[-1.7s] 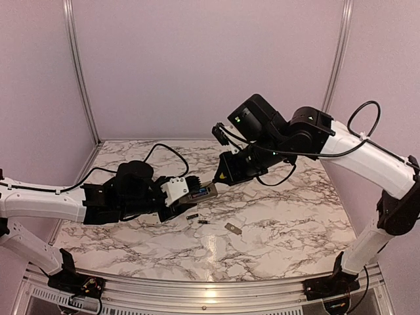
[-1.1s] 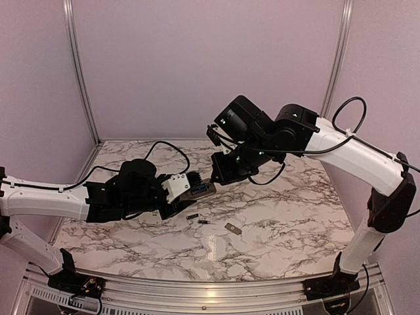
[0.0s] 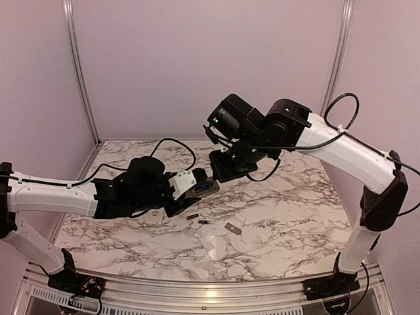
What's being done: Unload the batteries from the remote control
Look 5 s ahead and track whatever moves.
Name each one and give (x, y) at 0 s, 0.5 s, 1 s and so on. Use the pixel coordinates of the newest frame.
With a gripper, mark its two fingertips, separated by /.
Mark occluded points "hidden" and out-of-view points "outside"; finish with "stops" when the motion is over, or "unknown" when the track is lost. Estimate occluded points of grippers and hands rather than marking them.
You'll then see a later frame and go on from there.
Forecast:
grey remote control: (200, 191) (199, 191) (196, 190) (193, 191) (191, 192) (190, 194) (188, 196) (187, 198) (188, 219) (188, 241) (187, 247)
yellow-handled screwdriver: (215, 177) (213, 178) (210, 180) (221, 182) (226, 184) (228, 185) (229, 187) (231, 189) (233, 197) (237, 204) (239, 207)
blue battery: (203, 186) (202, 186) (200, 187) (200, 188) (199, 189) (197, 191) (195, 193) (193, 195) (195, 217) (194, 238) (192, 245)
dark blue battery: (204, 189) (203, 189) (200, 190) (200, 191) (199, 192) (197, 194) (195, 195) (193, 197) (195, 219) (194, 240) (192, 247)
robot's left gripper: (192, 184)/(199, 199) (191, 184)/(198, 199) (189, 185)/(197, 199) (192, 185)/(199, 200) (195, 167)/(203, 183) (184, 171)/(192, 187) (182, 190)/(190, 205) (182, 186)/(189, 202) (193, 215)/(198, 229) (192, 232)/(196, 246) (182, 239)/(186, 261)
robot's right gripper: (215, 176)/(219, 175) (214, 176)/(218, 175) (211, 178)/(214, 177) (217, 184)/(220, 184) (225, 173)/(226, 174) (236, 154)/(236, 155) (240, 135)/(241, 137) (232, 185)/(234, 185) (234, 197)/(237, 197) (236, 205)/(239, 205) (237, 206)/(240, 206)

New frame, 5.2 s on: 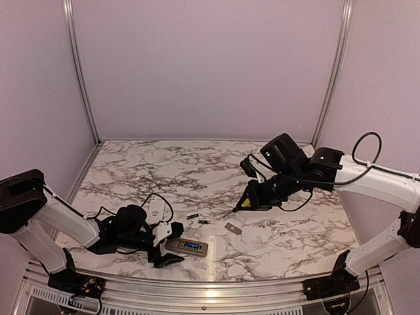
grey remote control: (186, 247) (186, 247) (187, 247) (191, 245) (198, 242) (210, 233) (220, 226) stops
blue battery: (192, 245) (192, 245) (192, 244) (196, 242) (202, 238) (213, 228) (223, 221) stops
dark blue battery: (191, 247) (191, 247) (192, 246) (196, 244) (202, 240) (214, 230) (224, 223) stops
robot's left gripper: (179, 236)/(183, 259) (184, 234)/(184, 255) (184, 241)/(185, 259) (186, 242)/(188, 256) (196, 234)/(202, 245) (211, 225)/(221, 233) stops
robot's right gripper: (238, 208)/(240, 208) (241, 206)/(244, 206) (242, 207)/(245, 208) (242, 208)/(245, 208) (235, 206)/(238, 206) (235, 207)/(238, 208) (238, 211)/(242, 212) (237, 208)/(241, 209) (235, 208)/(238, 209) (230, 208)/(234, 209) (230, 213)/(233, 214)

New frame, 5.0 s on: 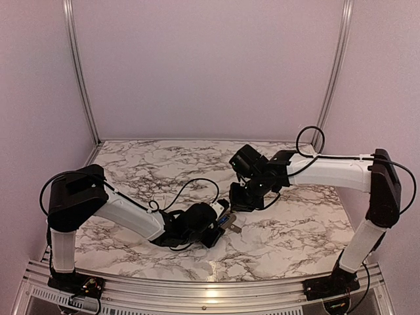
grey remote control: (220, 225) (204, 218) (198, 221) (203, 236) (205, 243) (205, 242) (215, 242) (227, 244) (216, 251) stops
yellow-handled screwdriver: (232, 208) (220, 205) (219, 211) (228, 225) (233, 231) (233, 229) (231, 226) (230, 219) (238, 214) (239, 234) (237, 236)
grey battery cover: (233, 228) (216, 218) (210, 223) (215, 243) (217, 253) (217, 253) (226, 255) (239, 259) stops
blue battery: (223, 220) (206, 212) (201, 217) (206, 232) (209, 239) (209, 239) (219, 239) (231, 241) (221, 248) stops
dark blue battery: (224, 222) (207, 214) (202, 218) (207, 234) (210, 242) (210, 242) (220, 241) (231, 243) (221, 250) stops
robot's left gripper: (213, 224)/(223, 233) (194, 214)/(205, 221) (193, 226)/(201, 237) (201, 240)/(205, 253) (202, 240)/(205, 253) (201, 241)/(204, 253) (218, 240)/(220, 253) (223, 240)/(224, 254) (211, 246)/(213, 260) stops
robot's right gripper: (231, 213)/(234, 214) (214, 207)/(217, 208) (220, 218)/(222, 217) (229, 232)/(231, 232) (228, 232)/(230, 232) (227, 230)/(229, 232) (216, 222)/(217, 225) (232, 215)/(234, 216) (241, 210)/(243, 210) (239, 233)/(242, 232) (234, 235)/(237, 234)

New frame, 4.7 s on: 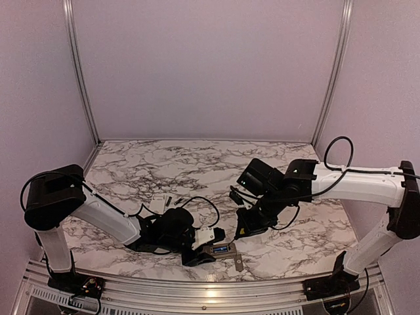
robot's right gripper: (237, 236)/(240, 235) (233, 235)/(236, 234) (237, 237)/(240, 236) (236, 239)/(239, 238) (235, 240)/(238, 239) (234, 239)/(236, 237) (233, 232)/(236, 231) (241, 232)/(244, 230) (239, 236)/(242, 235) (234, 224)/(237, 223) (232, 242)/(234, 240)

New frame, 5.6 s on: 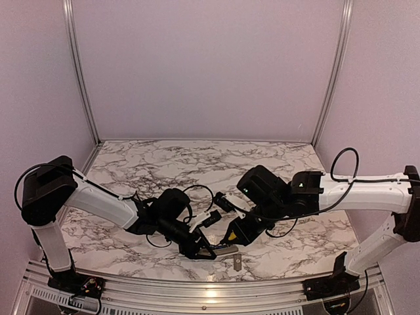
grey remote control: (217, 251) (216, 251) (217, 249) (214, 241) (211, 230) (209, 225) (207, 225) (206, 228) (201, 233) (195, 224) (191, 218)
yellow-handled screwdriver: (227, 240) (227, 238) (237, 219) (240, 219) (237, 223) (233, 220) (230, 215) (227, 217) (219, 223) (210, 215) (207, 209)
blue battery: (218, 246) (218, 245) (224, 231) (226, 217) (227, 207) (227, 204) (227, 203) (227, 203) hidden hidden (227, 203)
dark blue battery: (222, 248) (221, 247) (221, 246) (219, 240) (216, 229) (214, 225) (213, 226) (212, 229) hidden (212, 234) (266, 257)
robot's left gripper: (211, 250)/(215, 257) (210, 249)/(214, 256) (211, 249)/(214, 256) (210, 233)/(212, 247) (208, 221)/(208, 237) (205, 217)/(204, 234) (204, 217)/(203, 233) (204, 217)/(201, 234) (198, 223)/(194, 238) (193, 214)/(189, 229) (190, 209)/(187, 223)
robot's right gripper: (225, 241)/(227, 239) (226, 238)/(229, 236) (239, 211)/(242, 210) (244, 211)/(246, 209) (238, 230)/(240, 228) (231, 217)/(233, 215) (230, 214)/(232, 212) (229, 218)/(230, 216) (218, 226)/(220, 224) (210, 217)/(211, 215) (206, 211)/(207, 210)

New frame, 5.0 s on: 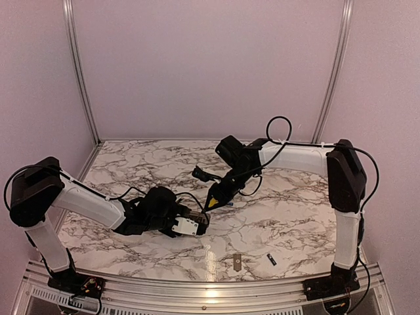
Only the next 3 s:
grey remote control: (191, 217) (196, 214) (201, 224) (199, 239) stops
yellow-handled screwdriver: (207, 208) (221, 200) (259, 191) (276, 192) (273, 206) (279, 226) (285, 225)
dark blue battery: (271, 259) (291, 249) (301, 244) (298, 246) stops
robot's left gripper: (190, 209)/(187, 223) (192, 200)/(192, 215) (198, 219)/(199, 235) (196, 234)/(197, 249) (195, 232)/(197, 258) (198, 218)/(203, 245) (190, 175)/(205, 202)
robot's right gripper: (206, 211)/(207, 210) (218, 198)/(220, 197) (265, 187)/(268, 186) (274, 191)/(277, 190) (270, 206)/(273, 206) (259, 190)/(281, 189) (269, 146)/(293, 148)

